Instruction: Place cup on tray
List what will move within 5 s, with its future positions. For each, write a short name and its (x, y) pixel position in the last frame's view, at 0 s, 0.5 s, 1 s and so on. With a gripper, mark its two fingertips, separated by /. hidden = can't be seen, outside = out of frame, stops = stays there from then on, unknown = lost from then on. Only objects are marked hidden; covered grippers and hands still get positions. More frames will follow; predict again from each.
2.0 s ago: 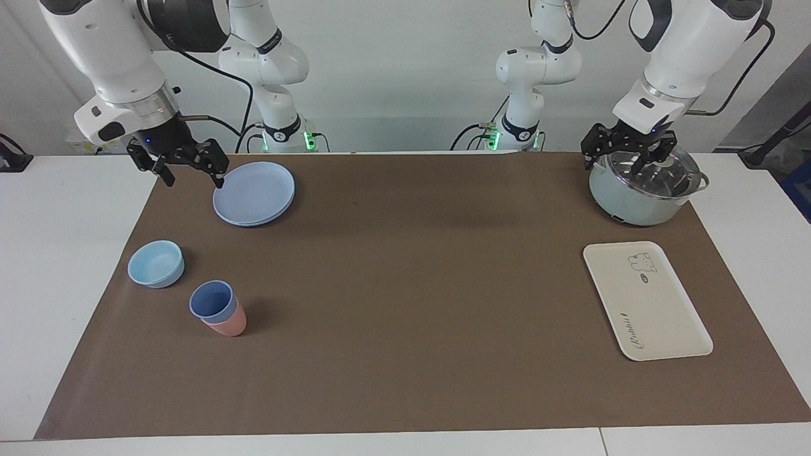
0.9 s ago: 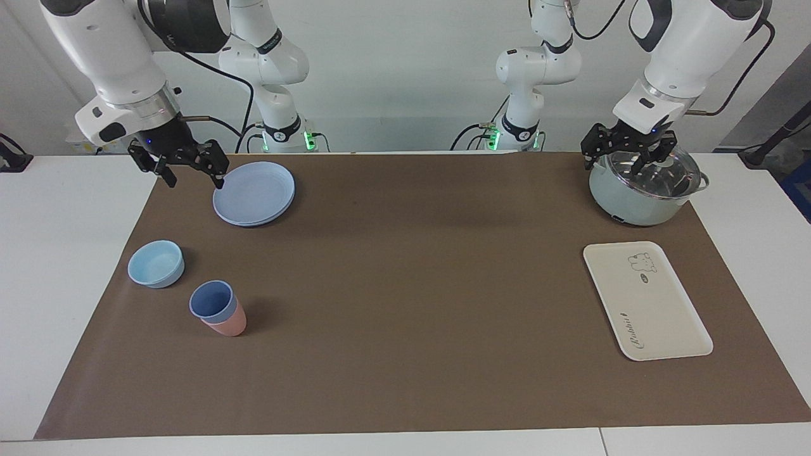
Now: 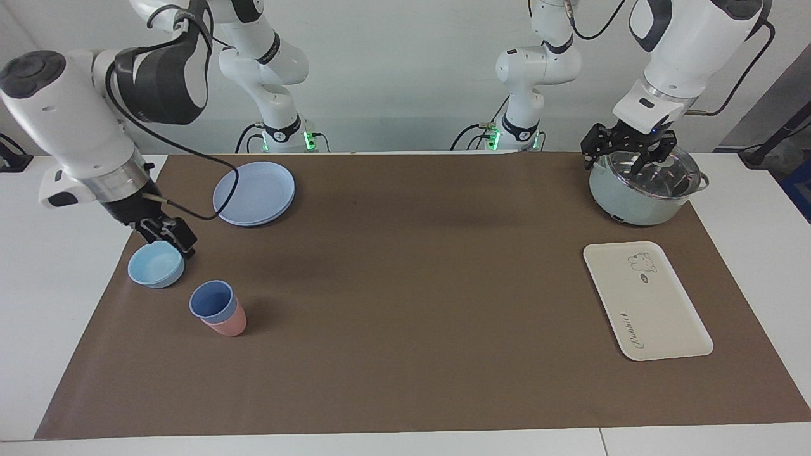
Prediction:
blue cup: (217, 305) (217, 305) (217, 305) (217, 305) (217, 305) (219, 303) (218, 305) (218, 305) (225, 301) (250, 284) (296, 257)
pink cup: (223, 314) (223, 314) (223, 314) (223, 314) (223, 314) (226, 313) (224, 314) (224, 314) (229, 312) (251, 298) (294, 272)
robot's left gripper: (590, 166)/(633, 170) (590, 168)/(633, 169) (590, 168)/(633, 169) (590, 168)/(633, 169) (591, 168)/(634, 169) (590, 168)/(633, 170) (590, 168)/(633, 170) (588, 169)/(631, 171) (588, 168)/(631, 170) (584, 169)/(626, 169) (485, 185)/(521, 179)
robot's right gripper: (159, 268)/(184, 292) (152, 300)/(166, 331) (160, 311)/(166, 343) (189, 312)/(187, 348) (204, 303)/(202, 338) (218, 294)/(214, 329) (220, 296)/(215, 332) (228, 301)/(221, 336) (241, 296)/(235, 329) (260, 285)/(258, 313) (303, 255)/(304, 285)

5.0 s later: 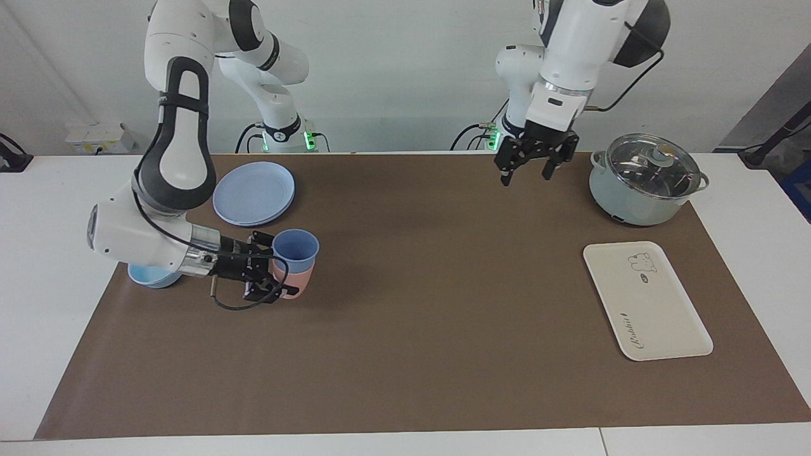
blue cup: (295, 257) (340, 227) (366, 220) (366, 221) (365, 222) (432, 208) (539, 223) (624, 250) (659, 268) (649, 271) (645, 272)
pink cup: (294, 272) (334, 241) (358, 234) (357, 235) (356, 236) (349, 243) (310, 258) (275, 267) (254, 278) (252, 280) (249, 283)
robot's left gripper: (486, 185)/(522, 179) (421, 184)/(449, 181) (381, 209)/(406, 205) (380, 222)/(391, 220) (384, 216)/(386, 215) (447, 196)/(449, 196) (565, 213)/(567, 213) (673, 249)/(675, 249) (678, 264)/(679, 263) (666, 264)/(672, 262) (663, 248)/(694, 243)
robot's right gripper: (303, 256)/(304, 286) (333, 231)/(335, 262) (354, 226)/(357, 257) (352, 227)/(354, 257) (351, 230)/(352, 260) (349, 234)/(350, 265) (313, 250)/(309, 281) (275, 257)/(269, 286) (263, 270)/(256, 298) stops

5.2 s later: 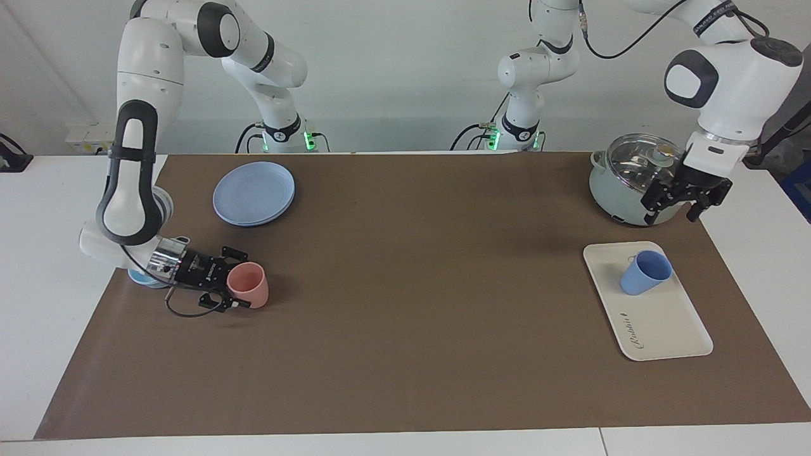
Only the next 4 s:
robot's left gripper: (655, 225)/(694, 222) (588, 187)/(630, 190) (567, 182)/(610, 186) (589, 158)/(635, 161) (591, 167)/(637, 171) (601, 173)/(645, 175) (592, 170)/(637, 173) (601, 171)/(646, 173) (604, 171)/(648, 173)
robot's right gripper: (263, 275)/(253, 303) (254, 277)/(243, 309) (223, 269)/(218, 297) (193, 250)/(211, 267) (191, 232)/(227, 238) (195, 200)/(239, 203) (187, 186)/(232, 190) (184, 183)/(228, 186) (183, 174)/(228, 177)

